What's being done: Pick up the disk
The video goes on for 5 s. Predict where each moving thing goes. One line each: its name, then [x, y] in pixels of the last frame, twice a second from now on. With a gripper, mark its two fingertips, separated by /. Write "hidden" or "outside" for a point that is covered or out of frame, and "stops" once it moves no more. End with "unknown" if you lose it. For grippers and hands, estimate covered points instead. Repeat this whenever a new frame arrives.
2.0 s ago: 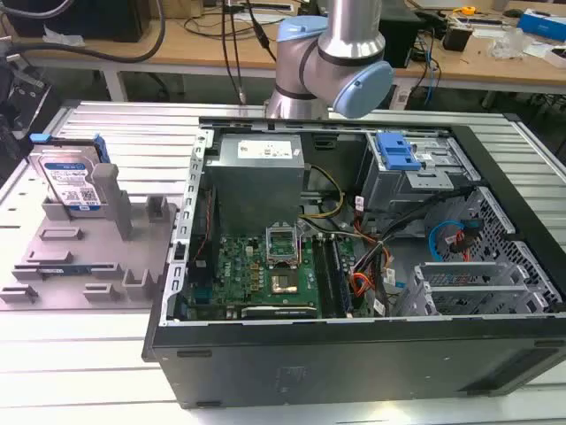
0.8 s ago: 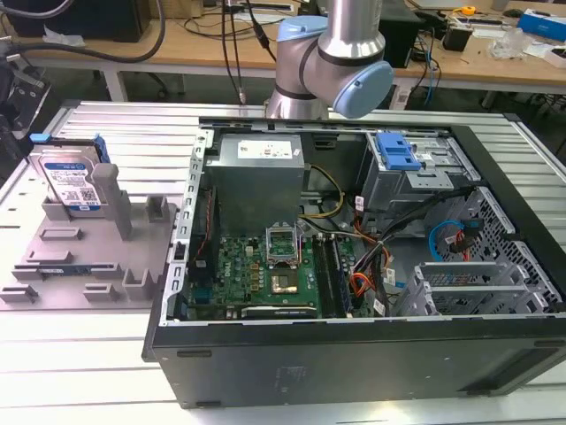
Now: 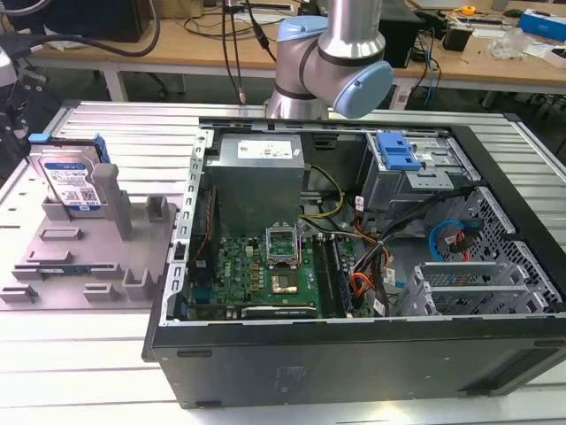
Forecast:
robot gripper: [21, 159]/[31, 148] [21, 160]/[33, 148] [20, 161]/[34, 148] [20, 162]/[36, 148] [20, 163]/[38, 149] [18, 164]/[38, 148] [17, 166]/[39, 147] [16, 168]/[39, 146] stops

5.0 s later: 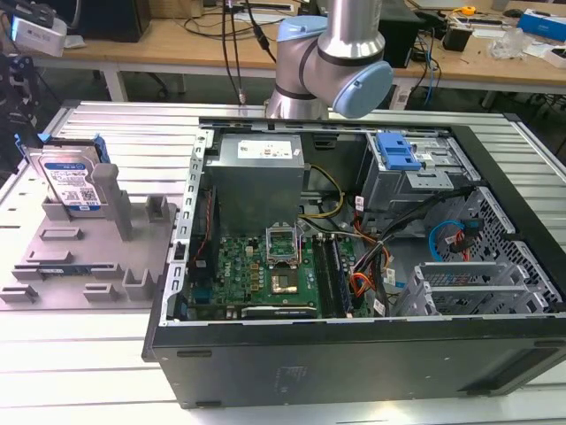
robot gripper: [14, 171]/[40, 146] [15, 172]/[40, 146] [19, 166]/[44, 141] [26, 155]/[50, 132] [34, 142]/[57, 122] [38, 134]/[59, 116] [37, 132]/[57, 114] [32, 133]/[51, 116] [30, 135]/[49, 118] [29, 137]/[48, 120] [30, 141]/[48, 123]

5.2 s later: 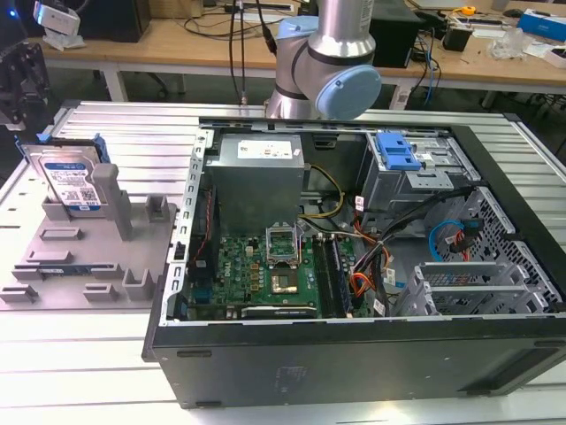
robot gripper: [30, 143]/[49, 124] [31, 146]/[50, 128] [33, 151]/[51, 132] [34, 155]/[52, 136] [35, 157]/[53, 138] [36, 159]/[53, 140] [37, 162]/[54, 143] [38, 164]/[54, 144] stops

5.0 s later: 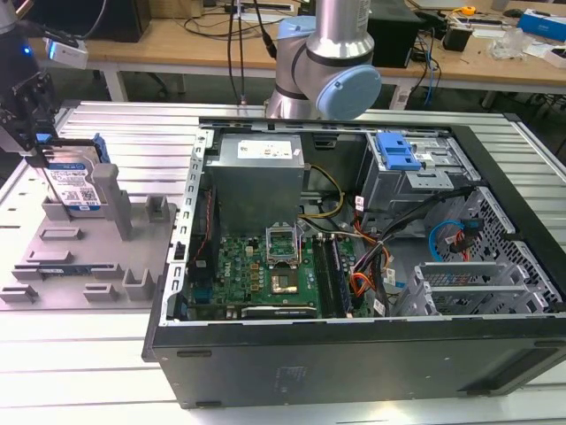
hard disk in blue caddy: [72, 178] [72, 178] [72, 178] [72, 178] [72, 178] [72, 178] [70, 172] [66, 162] [60, 148] [53, 133] [44, 112]
robot gripper: [39, 166]/[55, 147] [41, 165]/[52, 151] [42, 164]/[50, 153] [42, 164]/[50, 153] [42, 164]/[50, 153] [42, 164]/[50, 153] [39, 157]/[46, 147] [33, 146]/[40, 136] [25, 131]/[32, 120] [15, 113]/[23, 102] [4, 87]/[11, 77]

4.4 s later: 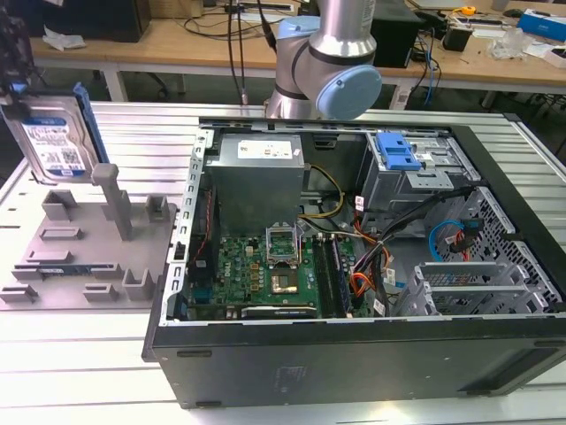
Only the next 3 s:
hard disk in blue caddy: [55, 137] [46, 116] [36, 92] [27, 67] [18, 47] stops
robot gripper: [18, 118]/[26, 107] [7, 92]/[13, 82] [0, 77]/[6, 66] outside outside outside outside

